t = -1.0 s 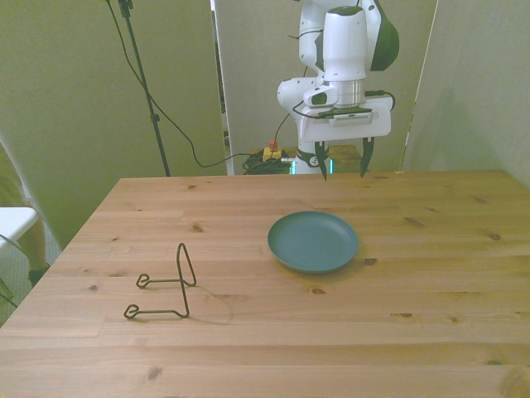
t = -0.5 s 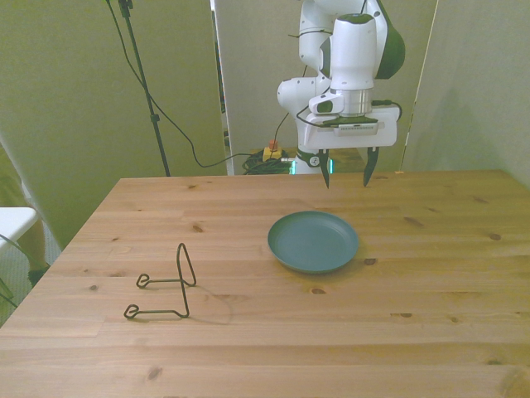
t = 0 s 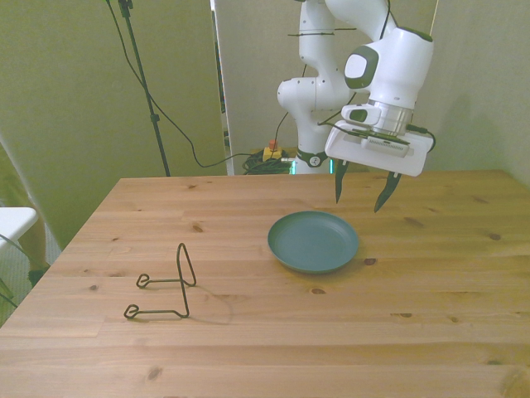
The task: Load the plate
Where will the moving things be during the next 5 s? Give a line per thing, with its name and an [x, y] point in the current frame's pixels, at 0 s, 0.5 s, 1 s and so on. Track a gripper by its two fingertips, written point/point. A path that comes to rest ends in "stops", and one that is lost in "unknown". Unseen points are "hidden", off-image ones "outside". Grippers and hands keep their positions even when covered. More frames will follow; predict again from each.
teal plate: [313, 241] [313, 241] [313, 241] [311, 241] [306, 241] [298, 235] [292, 215] [287, 193] [258, 177] [232, 174] [202, 176]
robot gripper: [337, 203]/[374, 212] [333, 228]/[371, 240] [332, 232]/[367, 247] [330, 233]/[360, 246] [332, 237]/[349, 243] [331, 238]/[339, 241] [329, 212]/[333, 214] [320, 175]/[324, 178] [286, 148]/[290, 151] [257, 140]/[263, 143] [221, 133]/[229, 136]

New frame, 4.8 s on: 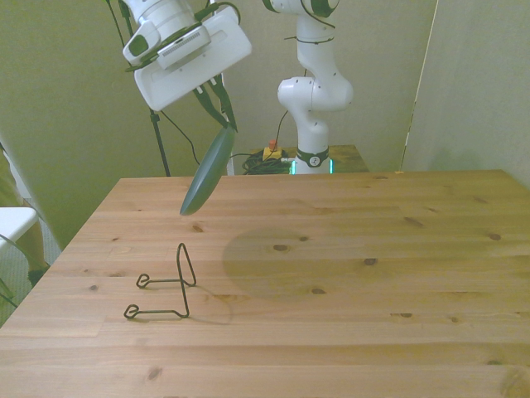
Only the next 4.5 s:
teal plate: [209, 170] [191, 185] [173, 201] [180, 210] [176, 218] [155, 228] [156, 252] [164, 260] [170, 265] [172, 268]
robot gripper: [229, 129]/[237, 132] [209, 141]/[217, 143] [188, 153]/[197, 154] [191, 163]/[201, 165] [188, 168]/[198, 170] [172, 178]/[183, 181] [175, 201]/[185, 203] [181, 210]/[191, 211] [185, 215]/[195, 217] [186, 218]/[196, 220]

